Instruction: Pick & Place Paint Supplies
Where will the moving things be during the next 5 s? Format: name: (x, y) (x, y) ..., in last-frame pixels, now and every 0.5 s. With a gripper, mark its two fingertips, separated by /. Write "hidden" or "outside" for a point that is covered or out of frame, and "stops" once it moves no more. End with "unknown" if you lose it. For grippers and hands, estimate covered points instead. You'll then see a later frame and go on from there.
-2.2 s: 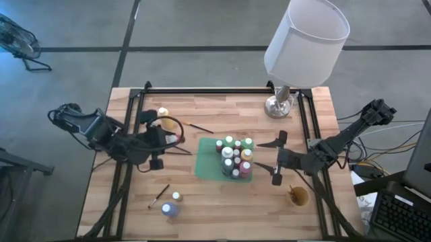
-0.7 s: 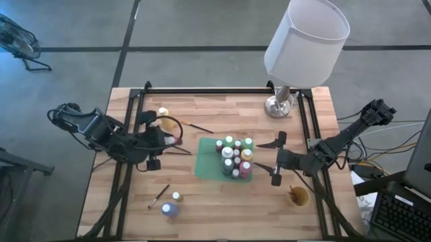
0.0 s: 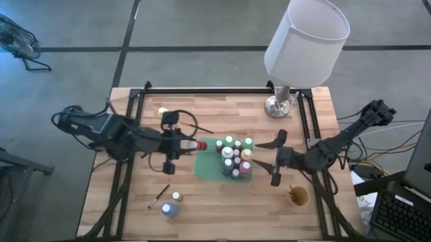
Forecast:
red paint bottle with white cap: (196, 145) (216, 140) (221, 141) (223, 143) (223, 144) (230, 148) (238, 154) (238, 160) (233, 167) (231, 169) (231, 170)
robot's left gripper: (195, 140)/(195, 148) (216, 135)/(216, 142) (223, 136)/(223, 143) (223, 138)/(223, 145) (223, 138)/(222, 146) (218, 132)/(217, 144) (202, 131)/(203, 145) (203, 142)/(203, 157) (207, 149)/(206, 164) (222, 158)/(220, 172) (232, 165)/(229, 180)
robot's right gripper: (252, 159)/(254, 146) (245, 158)/(248, 142) (231, 158)/(236, 141) (221, 151)/(226, 137) (223, 146)/(225, 141) (224, 146)/(226, 140) (234, 157)/(235, 151) (236, 163)/(237, 158) (228, 169)/(229, 163) (226, 172)/(227, 166) (226, 172)/(227, 166)

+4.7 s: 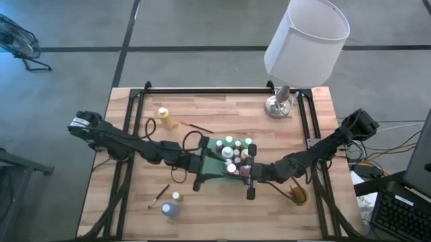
red paint bottle with white cap: (231, 169) (231, 170) (230, 170) (230, 170) (229, 169) (225, 168) (216, 164) (211, 163) (218, 165) (225, 167) (229, 167)
robot's left gripper: (227, 161)/(224, 176) (233, 166)/(230, 181) (235, 166)/(232, 181) (236, 167)/(233, 179) (236, 168)/(234, 176) (228, 165)/(226, 172) (220, 162)/(219, 168) (216, 161)/(214, 168) (223, 164)/(222, 171) (230, 164)/(228, 171) (235, 165)/(233, 172)
robot's right gripper: (226, 172)/(227, 166) (226, 173)/(227, 166) (226, 172)/(226, 165) (226, 172)/(226, 166) (226, 173)/(226, 166) (231, 180)/(231, 167) (234, 181)/(234, 164) (226, 178)/(227, 161) (225, 178)/(225, 162) (224, 176)/(224, 159) (224, 172)/(224, 160)

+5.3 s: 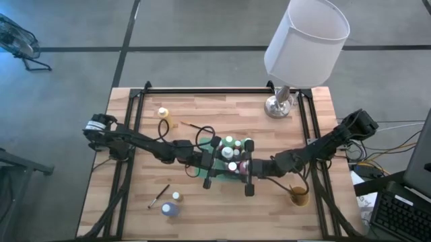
red paint bottle with white cap: (232, 167) (233, 167) (234, 167) (232, 168) (232, 174) (233, 177) (233, 178) (232, 180) (230, 182) stops
robot's left gripper: (237, 166)/(235, 172) (237, 166)/(235, 172) (228, 161)/(225, 172) (221, 152)/(218, 166) (223, 163)/(216, 175) (229, 170)/(221, 180) (231, 173)/(223, 182) (234, 176)/(226, 184) (231, 178)/(223, 186) (229, 178)/(222, 186) (227, 181)/(223, 185)
robot's right gripper: (224, 171)/(224, 161) (224, 171)/(224, 162) (225, 169)/(225, 161) (226, 172)/(226, 165) (225, 180)/(224, 173) (225, 182)/(224, 175) (226, 186)/(224, 179) (225, 186)/(223, 179) (223, 191)/(221, 184) stops

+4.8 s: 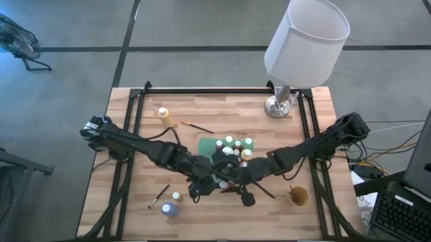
red paint bottle with white cap: (228, 184) (228, 185) (226, 184) (226, 183) (226, 182) (222, 168) (217, 152) (214, 144) (215, 148) (215, 152) (217, 152)
robot's left gripper: (228, 180)/(222, 186) (227, 181)/(222, 187) (229, 181)/(223, 189) (228, 182)/(224, 187) (227, 181)/(223, 186) (220, 170)/(217, 175) (213, 148)/(210, 154) (209, 134)/(208, 140) (210, 146)/(208, 151) (214, 147)/(213, 152) (217, 147)/(216, 153)
robot's right gripper: (220, 191)/(218, 184) (220, 191)/(218, 184) (219, 189)/(217, 182) (219, 189)/(217, 182) (219, 189)/(217, 181) (228, 186)/(225, 172) (248, 169)/(249, 155) (260, 160)/(262, 149) stops

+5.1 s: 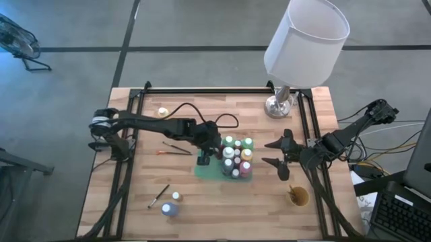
robot's left gripper: (218, 147)/(217, 152) (219, 146)/(219, 152) (218, 144)/(217, 152) (212, 136)/(211, 145) (208, 125)/(207, 134) (201, 130)/(200, 139) (186, 138)/(184, 148) (183, 142)/(181, 152) (181, 142)/(180, 151) (171, 154)/(170, 162) (172, 158)/(172, 167)

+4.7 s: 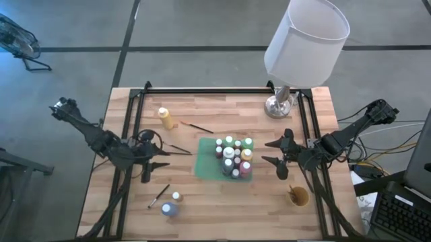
robot's left gripper: (170, 155)/(169, 163) (177, 161)/(176, 170) (174, 170)/(174, 179) (172, 176)/(171, 184) (173, 173)/(173, 181) (170, 172)/(171, 180) (181, 174)/(184, 181) (182, 169)/(188, 178) (173, 175)/(180, 183) (172, 186)/(179, 194) (172, 188)/(179, 195)

